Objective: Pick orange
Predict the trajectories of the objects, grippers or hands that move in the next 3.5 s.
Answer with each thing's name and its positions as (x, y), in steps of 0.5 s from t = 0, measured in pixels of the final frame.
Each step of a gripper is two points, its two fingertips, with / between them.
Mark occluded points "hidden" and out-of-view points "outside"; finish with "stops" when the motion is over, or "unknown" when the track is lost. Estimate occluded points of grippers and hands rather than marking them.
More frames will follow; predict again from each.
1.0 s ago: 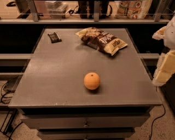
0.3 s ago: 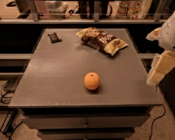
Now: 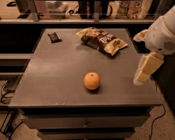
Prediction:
robot gripper with yellow fingers: (137, 83)/(135, 39) (123, 83)/(122, 40) (122, 82)/(121, 40) (110, 87)/(108, 48) (101, 92)/(98, 57) (92, 97)/(91, 67) (89, 93)/(88, 71) (87, 87)/(88, 73)

